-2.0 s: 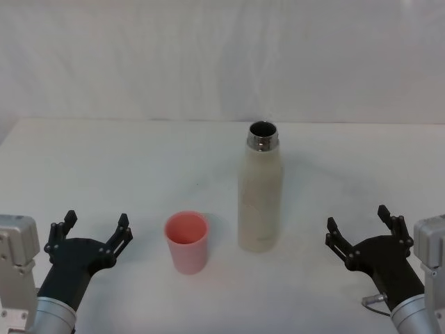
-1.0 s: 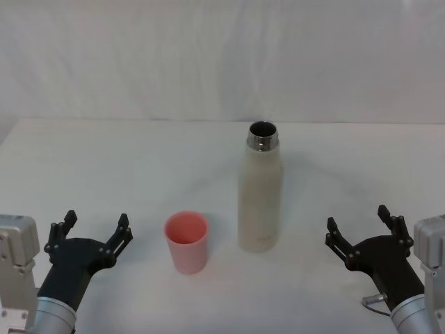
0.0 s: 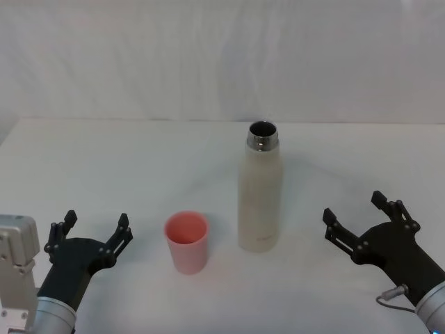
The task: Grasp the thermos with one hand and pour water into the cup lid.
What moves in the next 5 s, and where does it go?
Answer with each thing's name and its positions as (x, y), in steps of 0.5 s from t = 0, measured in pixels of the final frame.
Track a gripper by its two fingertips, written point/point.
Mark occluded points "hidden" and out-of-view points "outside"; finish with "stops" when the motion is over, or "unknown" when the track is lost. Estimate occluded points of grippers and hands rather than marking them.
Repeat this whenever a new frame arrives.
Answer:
robot's right gripper: (328, 211)/(374, 197) (304, 226)/(346, 204) (290, 233)/(329, 211) (275, 227)/(314, 206) (267, 216)/(305, 196) (258, 210)/(296, 191) (251, 206)/(288, 188) (248, 202)/(285, 184) (244, 196)/(281, 179) (240, 194)/(277, 178) (239, 194)/(276, 177)

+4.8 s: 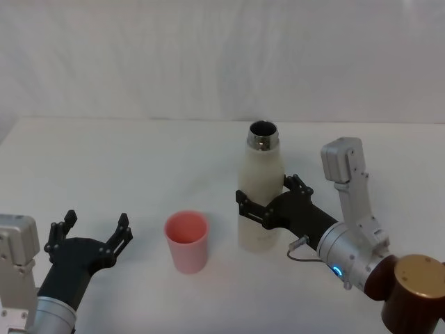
cream thermos bottle: (260, 189) (261, 189) (261, 189) (272, 183) (282, 179) (292, 179) (281, 179) (271, 180) (266, 184) (266, 188) (266, 191)
robot's right gripper: (239, 194)/(276, 177) (240, 194)/(275, 177) (240, 194)/(275, 178) (244, 190)/(280, 174) (262, 185)/(299, 164) (269, 191)/(305, 163) (266, 198)/(296, 163) (256, 200)/(281, 161) (252, 206)/(272, 166) (253, 211)/(269, 170) (254, 212)/(266, 170)

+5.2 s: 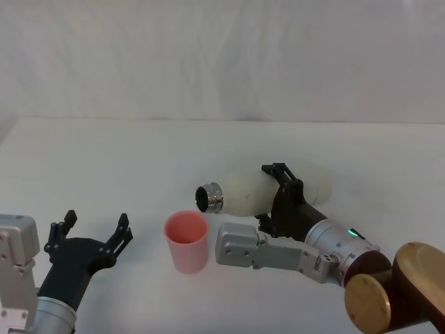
cream thermos bottle: (266, 191) (264, 190) (262, 189) (261, 188) (262, 187) (261, 185) (260, 183) stops
robot's right gripper: (255, 212)/(266, 170) (255, 210)/(265, 169) (252, 209)/(261, 168) (252, 208)/(259, 167) (253, 207)/(259, 166) (255, 207)/(260, 166) (254, 205)/(258, 165) (252, 205)/(255, 165) stops

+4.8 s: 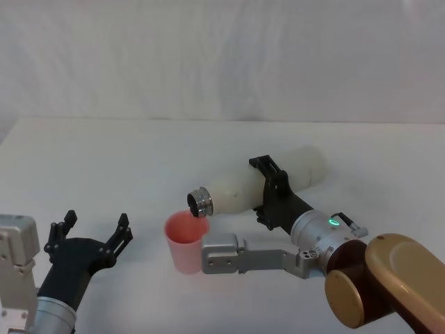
cream thermos bottle: (259, 183) (259, 182) (259, 182) (259, 183) (259, 183) (259, 181) (259, 179) (274, 173) (292, 169) (314, 170) (307, 171)
robot's right gripper: (252, 204)/(254, 164) (252, 203)/(253, 163) (253, 203)/(253, 163) (253, 204)/(254, 164) (253, 203)/(253, 164) (253, 202)/(253, 163) (253, 202)/(254, 162) (255, 198)/(265, 157) (276, 190)/(301, 150) (292, 179)/(329, 149) (288, 179)/(326, 156)

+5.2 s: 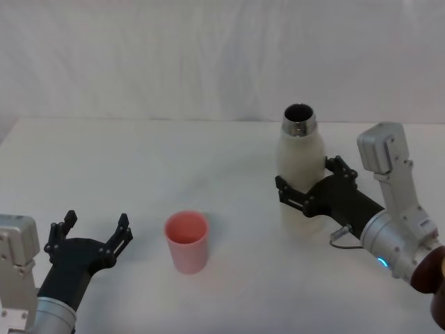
cream thermos bottle: (302, 172) (275, 178) (265, 181) (259, 184) (259, 186) (259, 187) (259, 188) (259, 190) (259, 191) stops
robot's right gripper: (278, 179)/(316, 159) (254, 183)/(289, 167) (241, 187)/(275, 170) (237, 190)/(272, 172) (238, 192)/(273, 174) (237, 194)/(271, 176) (238, 197)/(272, 179) (238, 199)/(272, 180) (237, 199)/(273, 180) (237, 199)/(273, 180) (242, 201)/(277, 182)

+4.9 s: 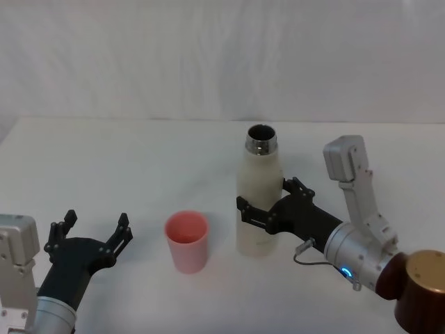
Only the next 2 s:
robot's right gripper: (239, 201)/(275, 182) (248, 204)/(285, 185) (274, 220)/(312, 200) (281, 234)/(319, 214) (278, 236)/(316, 217)

